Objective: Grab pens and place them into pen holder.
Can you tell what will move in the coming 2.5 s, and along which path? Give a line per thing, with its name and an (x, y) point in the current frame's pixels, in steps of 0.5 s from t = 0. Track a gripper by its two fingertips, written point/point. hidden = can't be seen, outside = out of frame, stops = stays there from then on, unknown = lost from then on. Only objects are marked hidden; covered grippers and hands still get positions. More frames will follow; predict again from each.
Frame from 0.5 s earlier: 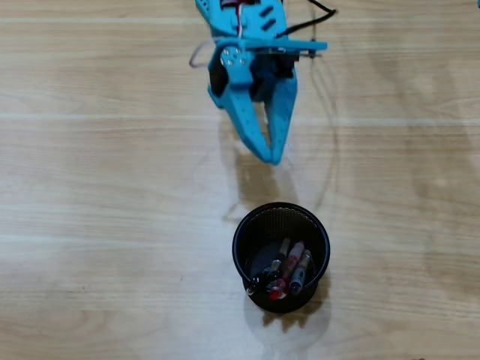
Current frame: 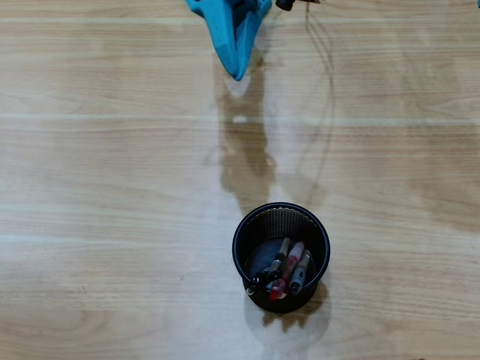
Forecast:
blue robot gripper: (235, 76)/(239, 80) (228, 85)/(230, 87) (232, 93)/(233, 94) (229, 90)/(230, 89) stops

